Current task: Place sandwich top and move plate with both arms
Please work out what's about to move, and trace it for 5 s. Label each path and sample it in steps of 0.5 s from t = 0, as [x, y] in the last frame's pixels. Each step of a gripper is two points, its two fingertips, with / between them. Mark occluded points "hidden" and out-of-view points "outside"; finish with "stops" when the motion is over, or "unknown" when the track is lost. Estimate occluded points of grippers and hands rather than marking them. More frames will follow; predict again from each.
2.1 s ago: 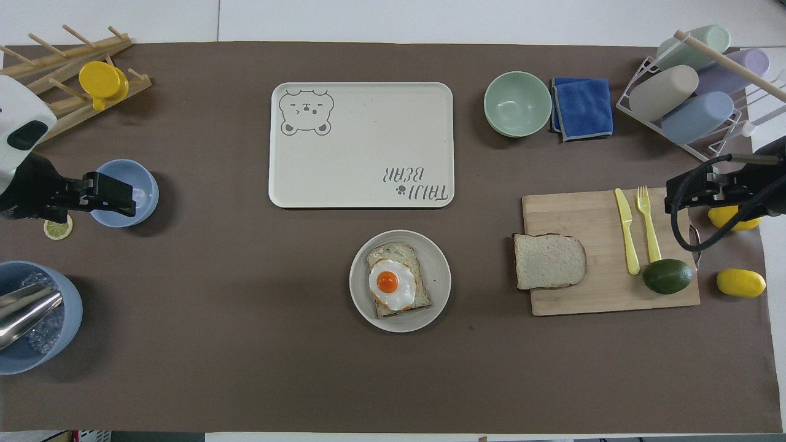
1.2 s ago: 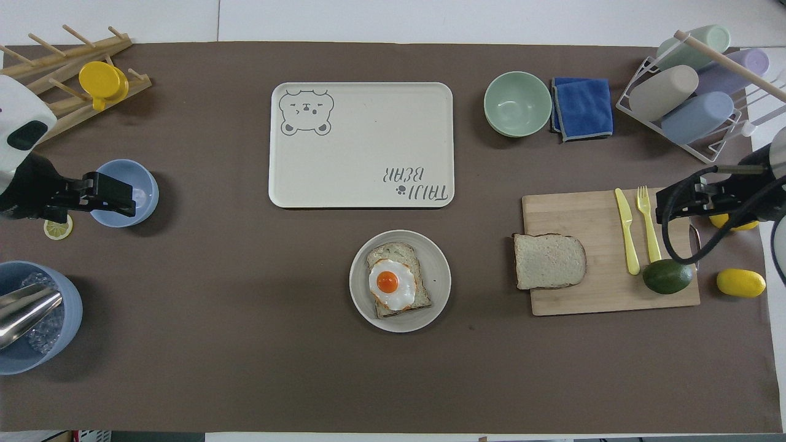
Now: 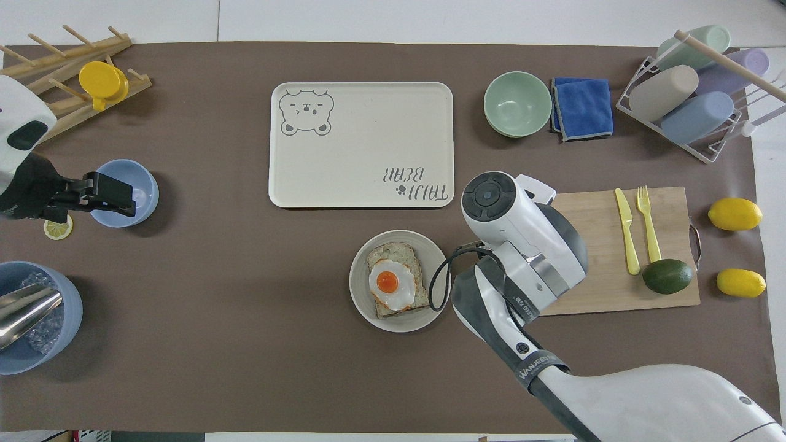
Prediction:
robot's left gripper: [128, 207]/[62, 214] [128, 207]/[62, 214] [128, 207]/[62, 214] [128, 207]/[62, 214] [128, 207]/[62, 214] [128, 207]/[63, 214] [128, 207]/[63, 214] [128, 207]/[63, 214] [128, 207]/[63, 214] [133, 208]/[69, 215] [185, 229]/[124, 229]
robot's right gripper: [543, 245]/[500, 255] [543, 256]/[508, 265] [535, 262]/[518, 266] [496, 248]/[491, 249] [398, 282]/[394, 283] [388, 285]/[384, 286] [378, 291]/[375, 292] [383, 280]/[371, 282] [402, 262]/[360, 265] [555, 213]/[494, 211] [702, 205]/[633, 207]

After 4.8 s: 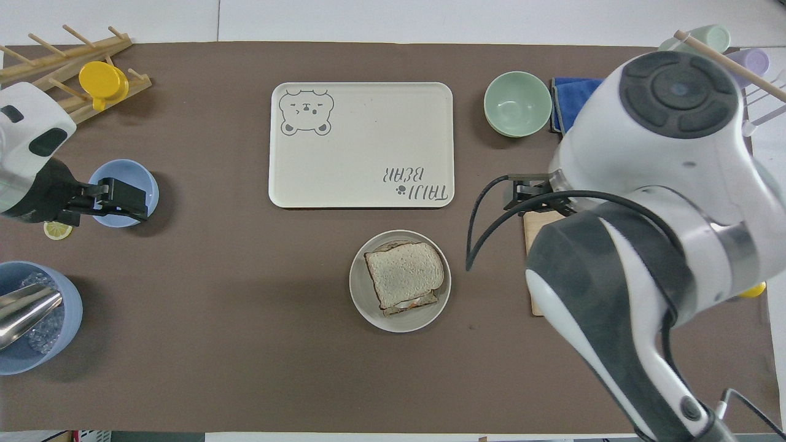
plain bread slice: [404, 274] [404, 274] [404, 274] [404, 274] [404, 274] [404, 274] [405, 274] [410, 273] [398, 252] [366, 152] [361, 125]
round white plate: [400, 281] [400, 281] [400, 281] [400, 281] [400, 281] [400, 281] [401, 281] [402, 280] [389, 261] [359, 165] [355, 137]
bread slice with fried egg: [402, 280] [402, 280] [402, 280] [402, 280] [402, 280] [402, 280] [402, 280] [406, 279] [393, 260] [364, 165] [360, 137]
robot's left gripper: [155, 216]/[92, 220] [220, 238]/[161, 238] [291, 262]/[241, 268] [339, 266]/[295, 277] [355, 277]/[313, 288] [366, 286]/[335, 294] [368, 289]/[345, 295] [360, 290]/[357, 290] [342, 268]/[340, 268] [304, 178]/[302, 179] [300, 128]/[298, 129]
robot's right gripper: [638, 211]/[571, 211] [719, 204]/[653, 207] [726, 207]/[660, 208] [757, 210]/[690, 207] [756, 209]/[690, 207] [750, 210]/[685, 209] stops

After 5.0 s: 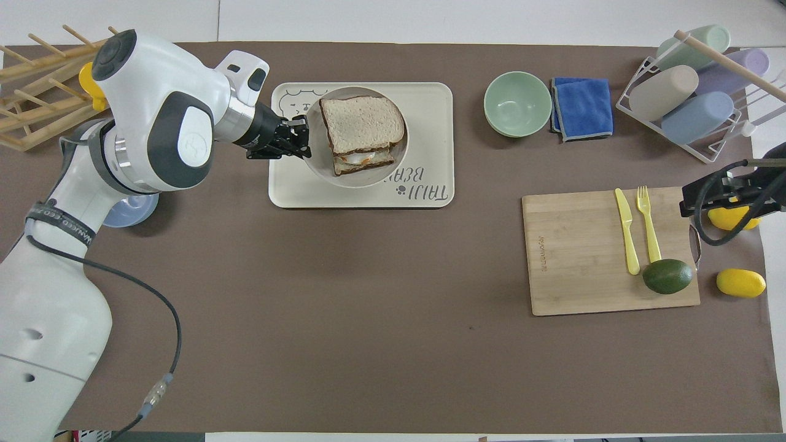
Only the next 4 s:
robot's left gripper: [299, 128]/[297, 129] [304, 136]/[302, 136] [307, 139]/[304, 140] [281, 112]/[248, 125] [175, 117]/[118, 130] [139, 184]/[73, 195] [115, 204]/[49, 212] stops

